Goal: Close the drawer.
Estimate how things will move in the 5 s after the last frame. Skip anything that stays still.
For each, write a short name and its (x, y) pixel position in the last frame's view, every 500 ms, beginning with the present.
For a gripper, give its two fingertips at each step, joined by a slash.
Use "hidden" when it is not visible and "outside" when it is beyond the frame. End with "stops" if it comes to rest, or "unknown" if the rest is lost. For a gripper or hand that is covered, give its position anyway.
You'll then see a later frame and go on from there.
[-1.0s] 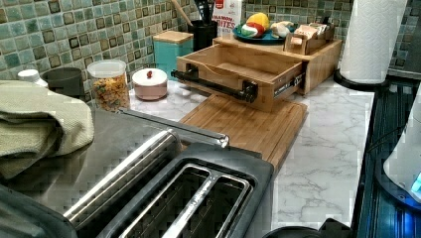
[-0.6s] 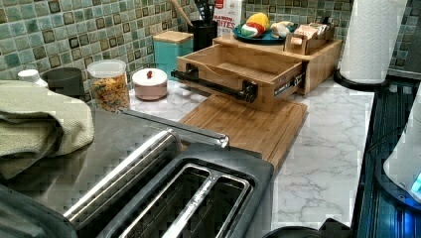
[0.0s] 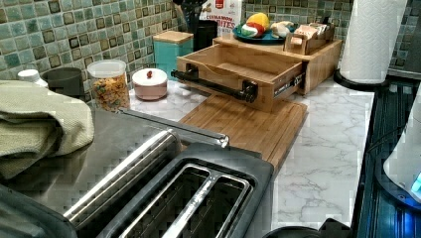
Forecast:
wooden drawer with black handle: (239, 74) (239, 74) (239, 74) (239, 74) (241, 74) (244, 72) (255, 66) (263, 62) (268, 60) (272, 58) (272, 58)
black robot gripper: (191, 30)/(195, 30) (190, 67)/(194, 66) (199, 93)/(203, 93) (204, 101)/(208, 100) (203, 95)/(207, 94) (208, 90)/(212, 90) (222, 84)/(226, 83) (233, 78)/(236, 78) (239, 74)/(243, 74) (245, 71)/(248, 70) (245, 71)/(248, 70)

